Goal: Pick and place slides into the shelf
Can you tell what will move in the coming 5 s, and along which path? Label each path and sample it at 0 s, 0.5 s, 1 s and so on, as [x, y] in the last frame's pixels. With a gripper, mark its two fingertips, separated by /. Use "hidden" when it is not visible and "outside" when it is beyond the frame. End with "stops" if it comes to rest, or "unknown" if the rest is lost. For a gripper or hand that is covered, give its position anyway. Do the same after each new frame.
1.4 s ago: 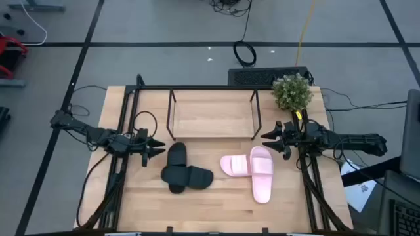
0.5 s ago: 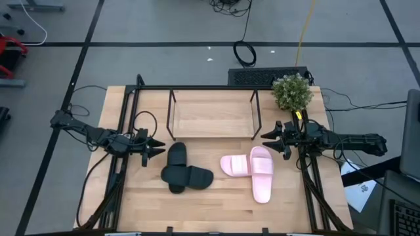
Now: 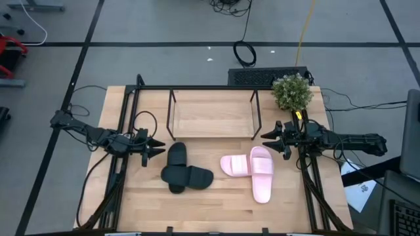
robot's left gripper: [165, 146]/[166, 151] [165, 146]/[166, 151] [165, 146]/[166, 151] [165, 144]/[166, 150] [164, 137]/[163, 141] [159, 140]/[155, 144] [176, 151]/[175, 158] [188, 186]/[191, 189] [198, 185]/[202, 188] [196, 180]/[200, 183] [189, 178]/[195, 180]
robot's right gripper: [262, 144]/[261, 138] [262, 144]/[261, 138] [278, 135]/[273, 130] [294, 118]/[288, 113] [294, 117]/[287, 110] [291, 118]/[285, 110] [292, 118]/[285, 110] [291, 120]/[285, 112] [289, 123]/[283, 113] [286, 127]/[280, 118] [285, 127]/[280, 118]

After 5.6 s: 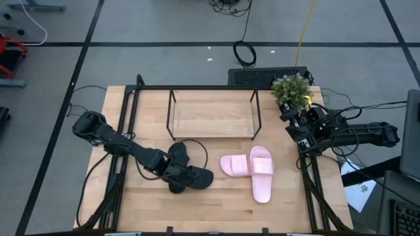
black slide sandal: [187, 177] [187, 177] [187, 177] [190, 168] [194, 157] [199, 146] [207, 132] [215, 119] [220, 108] [222, 99] [224, 91]
robot's left gripper: [190, 180]/[196, 181] [191, 179]/[197, 180] [192, 180]/[198, 181] [198, 182]/[198, 182] [202, 171]/[203, 171] [209, 145]/[209, 145] [213, 117]/[213, 117] [221, 109]/[221, 109] [223, 99]/[223, 99] [225, 86]/[225, 86] [230, 91]/[230, 91]
robot's right gripper: [285, 127]/[280, 117] [284, 127]/[279, 117] [283, 127]/[278, 118] [283, 127]/[278, 118] [283, 127]/[278, 118] [278, 129]/[273, 120] [280, 131]/[275, 121] [270, 131]/[267, 121] [262, 134]/[260, 123] [262, 123]/[263, 112] [250, 118]/[253, 105]

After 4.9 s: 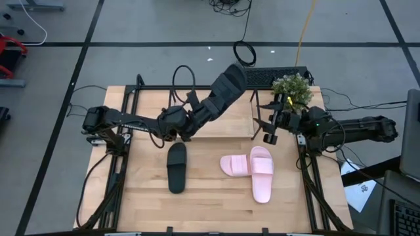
black slide sandal: [224, 92] [224, 86] [224, 82] [231, 84] [235, 86] [235, 84] [236, 86] [238, 90] [240, 93] [242, 95] [245, 98]
robot's left gripper: [230, 91]/[230, 91] [230, 87]/[230, 87] [227, 77]/[227, 77] [233, 78]/[233, 78] [239, 86]/[239, 86] [237, 84]/[237, 84] [239, 90]/[239, 90] [240, 94]/[240, 94] [241, 97]/[241, 97] [243, 105]/[242, 106] [242, 117]/[242, 119]
robot's right gripper: [253, 118]/[256, 106] [239, 112]/[246, 97] [243, 111]/[252, 98] [237, 106]/[247, 93] [243, 99]/[255, 88] [255, 93]/[268, 82] [256, 91]/[263, 81] [252, 89]/[256, 81] [253, 85]/[254, 84] [259, 83]/[260, 82] [272, 78]/[273, 77]

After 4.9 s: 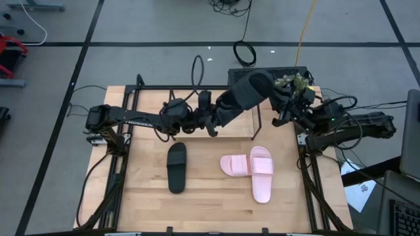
black slide sandal: [244, 98] [246, 99] [241, 103] [236, 105] [231, 107] [226, 108] stops
robot's left gripper: [243, 112]/[243, 114] [239, 126]/[238, 129] [232, 116]/[232, 119] [222, 113]/[223, 115] [219, 113]/[219, 115] [221, 112]/[221, 113] [220, 113]/[220, 114] [219, 111]/[220, 113] [220, 113]/[220, 114] [222, 114]/[222, 118] [222, 106]/[221, 111]
robot's right gripper: [268, 82]/[268, 80] [274, 80]/[274, 79] [258, 90]/[259, 89] [251, 90]/[251, 89] [247, 92]/[247, 91] [240, 92]/[240, 91] stops

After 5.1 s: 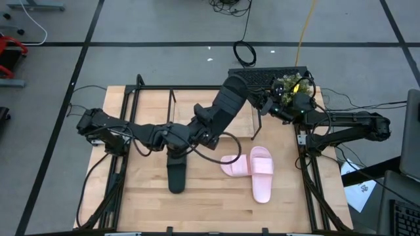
black slide sandal: [226, 106] [223, 108] [221, 109] [216, 109] [209, 111] [210, 108] [209, 113] [219, 117] [231, 116] [235, 116] [237, 116]
robot's left gripper: [222, 105]/[221, 110] [223, 98]/[222, 103] [221, 97]/[220, 99] [215, 99]/[215, 99] [204, 100]/[204, 100] [203, 94]/[203, 94] [202, 99]/[202, 99] [210, 104]/[210, 104] [228, 101]/[228, 101] [232, 104]/[232, 104] [233, 102]/[233, 102]
robot's right gripper: [240, 89]/[240, 88] [235, 91]/[235, 90] [234, 91]/[234, 91] [238, 87]/[237, 86] [245, 82]/[243, 79] [247, 81]/[245, 78] [246, 81]/[244, 79] [246, 81]/[244, 79] [249, 79]/[247, 77] [251, 76]/[249, 74] [269, 73]/[265, 70]

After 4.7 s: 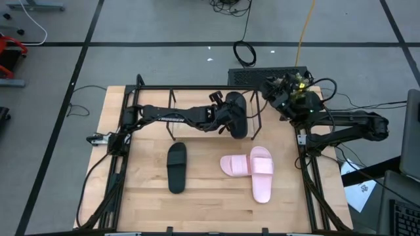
black slide sandal: [237, 115] [238, 116] [239, 116] [232, 115] [217, 115] [212, 113] [208, 119] stops
robot's left gripper: [232, 103]/[232, 103] [235, 101]/[235, 101] [236, 104]/[236, 104] [228, 104]/[228, 104] [217, 104]/[217, 104] [208, 101]/[208, 101] [206, 106]/[206, 106] stops
robot's right gripper: [257, 73]/[254, 71] [278, 74]/[273, 70] [277, 74]/[272, 70] [275, 73]/[271, 70] [272, 74]/[269, 71] [278, 74]/[274, 70] stops

